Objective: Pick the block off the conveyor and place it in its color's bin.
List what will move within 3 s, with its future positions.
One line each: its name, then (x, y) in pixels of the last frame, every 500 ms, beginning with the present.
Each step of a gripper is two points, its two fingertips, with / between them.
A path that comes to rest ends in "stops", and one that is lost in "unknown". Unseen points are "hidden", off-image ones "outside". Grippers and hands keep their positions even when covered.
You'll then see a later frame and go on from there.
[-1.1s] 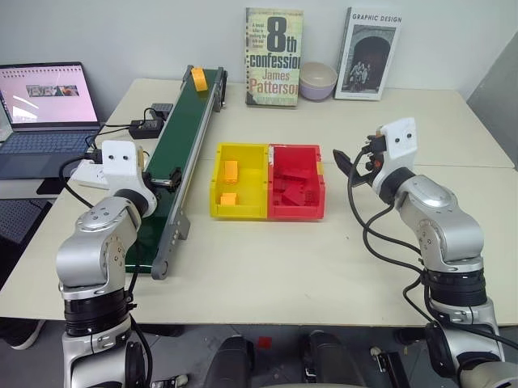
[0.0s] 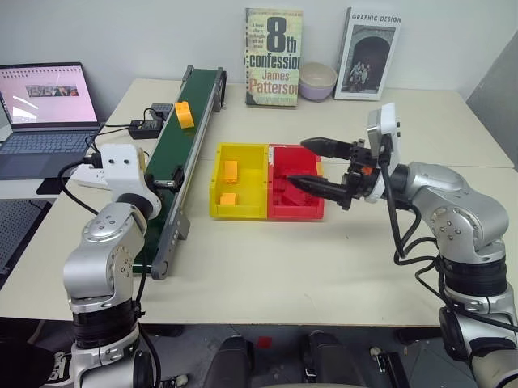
orange-yellow toy block: (185, 115) (176, 134) (168, 155) (160, 175) (185, 171) (218, 162) (232, 183)
left gripper: (133, 167)/(180, 167) (138, 169)/(181, 169) (141, 170)/(180, 169) (145, 171)/(178, 170) (180, 163)/(201, 167) (221, 153)/(237, 162) (237, 148)/(253, 162)
right gripper: (287, 179)/(300, 143) (283, 185)/(297, 148) (285, 187)/(299, 149) (286, 188)/(300, 150) (292, 191)/(309, 153) (301, 195)/(321, 158) (305, 200)/(327, 162)

